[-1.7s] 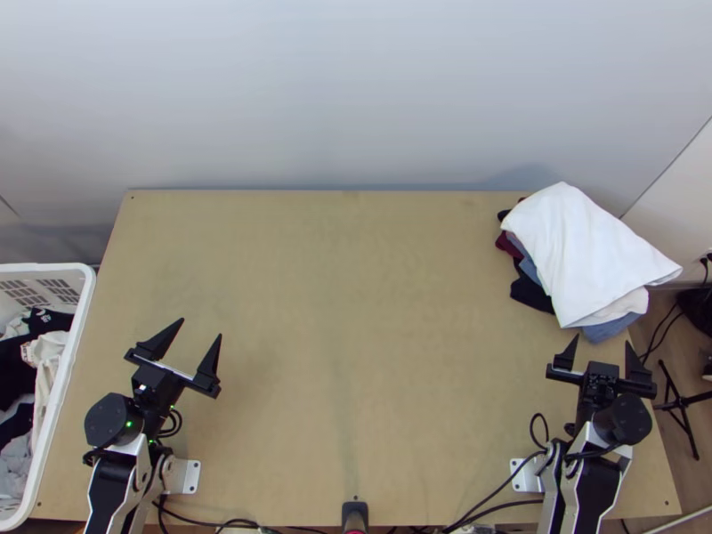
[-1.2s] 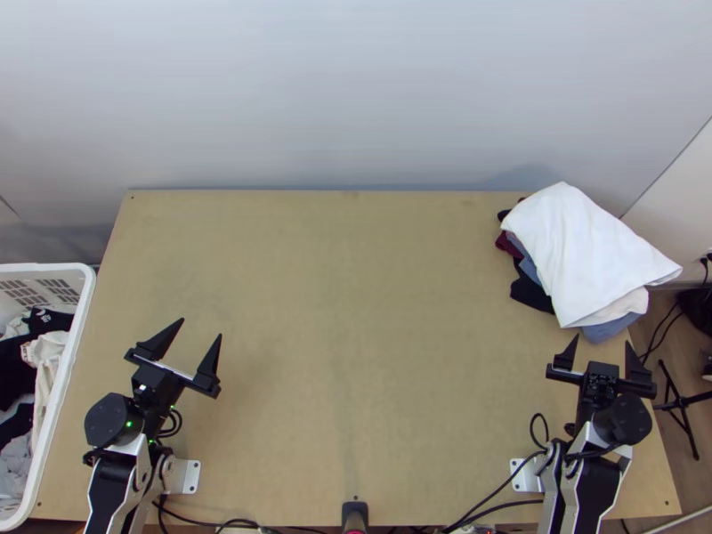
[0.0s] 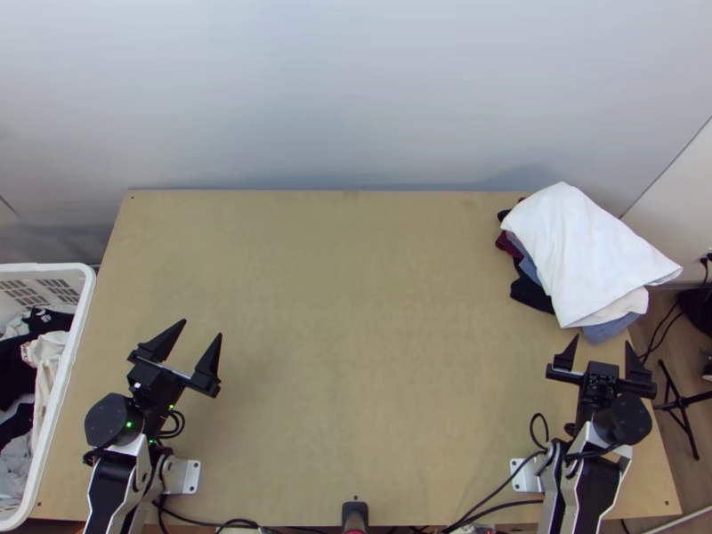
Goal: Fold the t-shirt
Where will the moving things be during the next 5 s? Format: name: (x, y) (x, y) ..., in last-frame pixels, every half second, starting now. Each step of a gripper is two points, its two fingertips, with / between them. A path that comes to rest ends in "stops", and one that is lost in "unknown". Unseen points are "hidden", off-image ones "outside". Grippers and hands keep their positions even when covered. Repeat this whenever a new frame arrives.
robot's left gripper: (191, 323)/(228, 339) (192, 323)/(228, 338) (191, 322)/(228, 337) (191, 322)/(227, 337) (190, 321)/(227, 337) (176, 289)/(218, 307) (80, 285)/(119, 279) (11, 355)/(50, 349) (28, 393)/(58, 390) (23, 407)/(52, 406) (37, 409)/(58, 408)
robot's right gripper: (575, 333)/(627, 340) (575, 333)/(627, 340) (576, 332)/(627, 341) (575, 332)/(626, 341) (583, 332)/(634, 344) (600, 304)/(657, 313) (613, 284)/(672, 292) (602, 285)/(663, 288) (597, 276)/(657, 280) stops

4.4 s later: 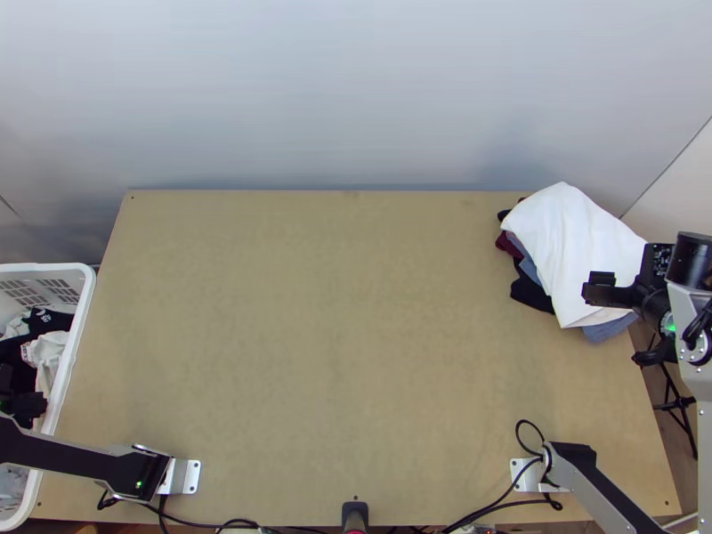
white McLaren t-shirt: (40, 376) (38, 376) (36, 376) (33, 376) (38, 356) (42, 337) (84, 328) (183, 336) (239, 344) (267, 352) (267, 352)
robot's left gripper: (25, 407)/(54, 406) (33, 409)/(55, 408) (52, 404)/(53, 404) (23, 387)/(23, 387) (10, 354)/(10, 354) (7, 286)/(7, 286) (127, 209)/(127, 209) (332, 279)/(332, 279) (424, 344)/(441, 385) (265, 272)/(291, 303) (104, 300)/(129, 312)
robot's right gripper: (596, 274)/(656, 277) (598, 273)/(658, 277) (598, 277)/(658, 281) (598, 280)/(657, 284) (599, 282)/(659, 286) (601, 285)/(661, 290) (613, 305)/(674, 314) (627, 339)/(690, 355) (637, 350)/(699, 372) (632, 348)/(693, 369) (629, 342)/(690, 361)

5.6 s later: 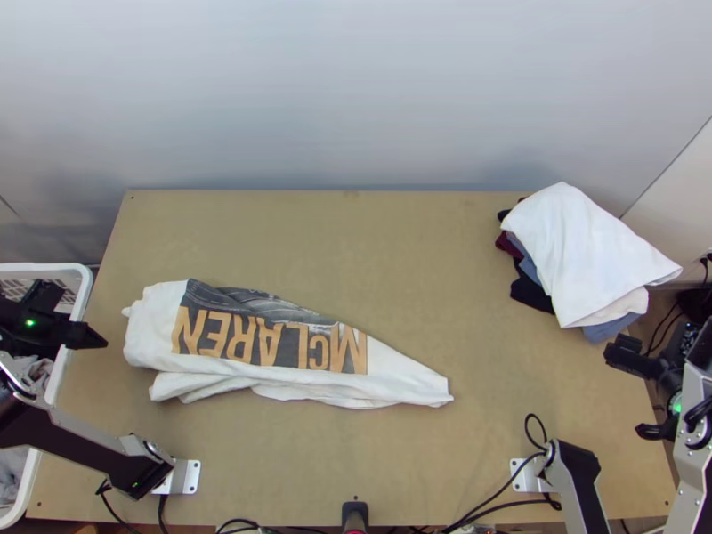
white McLaren t-shirt: (267, 352) (267, 352) (267, 352) (258, 342) (248, 332) (293, 339) (347, 345) (347, 349) (348, 356) stops
robot's left gripper: (88, 342)/(110, 345) (116, 343)/(135, 342) (135, 337)/(150, 334) (138, 324)/(138, 324) (125, 230)/(125, 230) (348, 257)/(348, 257) (482, 302)/(501, 325) (476, 360)/(491, 399) (403, 356)/(418, 389) (329, 286)/(354, 313) (238, 272)/(271, 290)
robot's right gripper: (626, 339)/(686, 358) (621, 340)/(679, 358) (621, 338)/(679, 356) (620, 337)/(678, 354) (605, 341)/(662, 355) (610, 355)/(668, 371) (623, 389)/(681, 415) (621, 390)/(679, 416) (616, 380)/(675, 402) (564, 357)/(618, 359) (461, 355)/(493, 323)

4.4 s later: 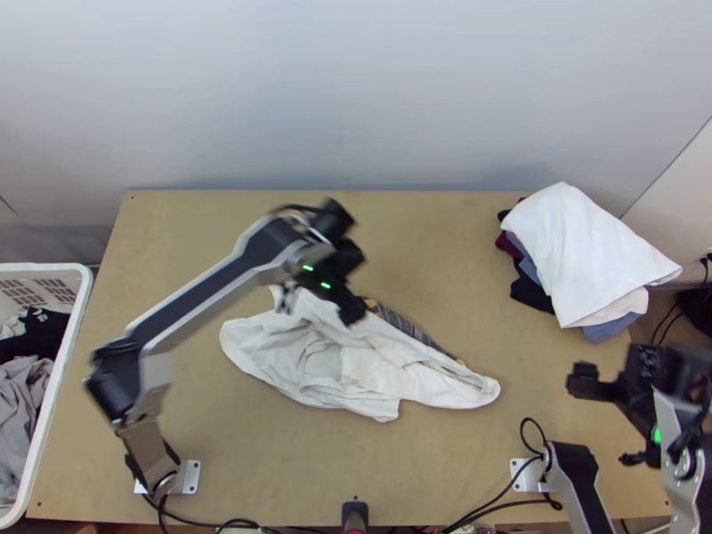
white McLaren t-shirt: (348, 356) (348, 356) (348, 356) (348, 356) (348, 356) (348, 356) (348, 356) (353, 353) (372, 341) (391, 348) (409, 360)
robot's left gripper: (350, 297)/(373, 326) (255, 272)/(287, 293) (204, 287)/(241, 302) (191, 299)/(229, 312) (187, 314)/(225, 327) (186, 320)/(224, 333) (187, 321)/(224, 334) (188, 323)/(225, 336) (205, 328)/(240, 345) (236, 311)/(267, 334) (276, 273)/(305, 299)
robot's right gripper: (581, 362)/(637, 369) (483, 351)/(520, 325) (399, 360)/(421, 322) (334, 355)/(354, 319) (321, 344)/(336, 315) (329, 339)/(341, 315) (334, 329)/(338, 319) (334, 307)/(335, 306) (389, 260)/(390, 259) (524, 253)/(525, 252) (581, 344)/(582, 343)

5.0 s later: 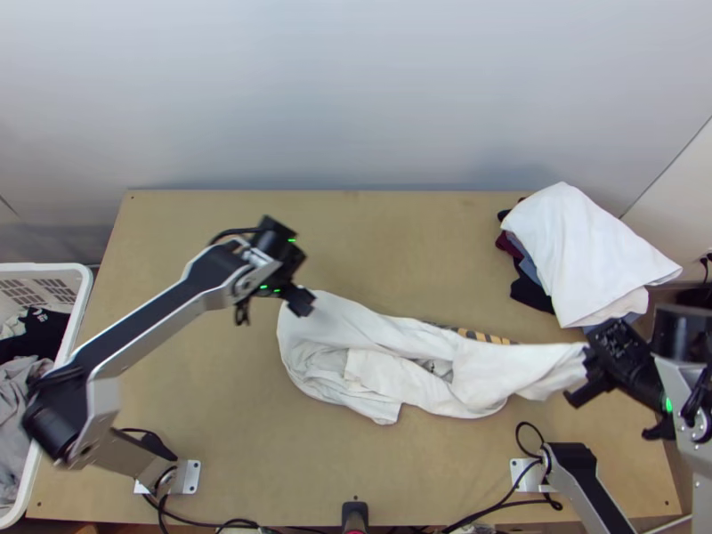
white McLaren t-shirt: (409, 360) (410, 363) (411, 364) (411, 365) (409, 329) (405, 283) (400, 278) (392, 334) (389, 357) stops
robot's left gripper: (276, 273)/(305, 299) (358, 267)/(374, 293) (374, 297)/(383, 326) (364, 321)/(370, 342) (364, 305)/(364, 305) (302, 212)/(302, 212) (320, 259)/(321, 260) (342, 335)/(358, 374) (264, 339)/(277, 375) (259, 339)/(273, 374) (274, 351)/(286, 373)
robot's right gripper: (581, 344)/(582, 343) (577, 367)/(578, 367) (578, 370)/(579, 369) (577, 368)/(578, 367) (577, 365)/(578, 364) (583, 299)/(585, 298) (565, 302)/(566, 302) (558, 345)/(559, 345) (569, 353)/(570, 353) stops

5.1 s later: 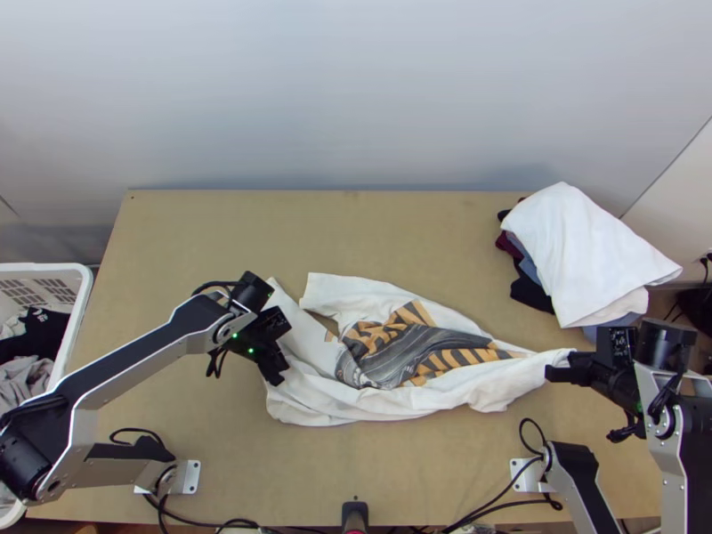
white McLaren t-shirt: (389, 357) (389, 357) (380, 350) (374, 334) (368, 319) (362, 303) (355, 365) (348, 383) (350, 354) (347, 328) (343, 326)
robot's left gripper: (277, 352)/(288, 371) (287, 367)/(288, 368) (266, 331)/(266, 331) (186, 238)/(186, 238) (89, 166)/(89, 166) (65, 194)/(65, 194) outside (101, 240)/(101, 240) (217, 236)/(217, 236) (210, 219)/(210, 219) (213, 230)/(213, 230)
robot's right gripper: (567, 353)/(568, 353) (567, 352)/(568, 352) (549, 355)/(550, 355) (580, 276)/(581, 275) (621, 222)/(623, 222) (621, 230)/(622, 230) (706, 288)/(707, 286) (555, 244)/(556, 243) (476, 214)/(476, 214) (466, 198)/(467, 198) (456, 226)/(456, 226)

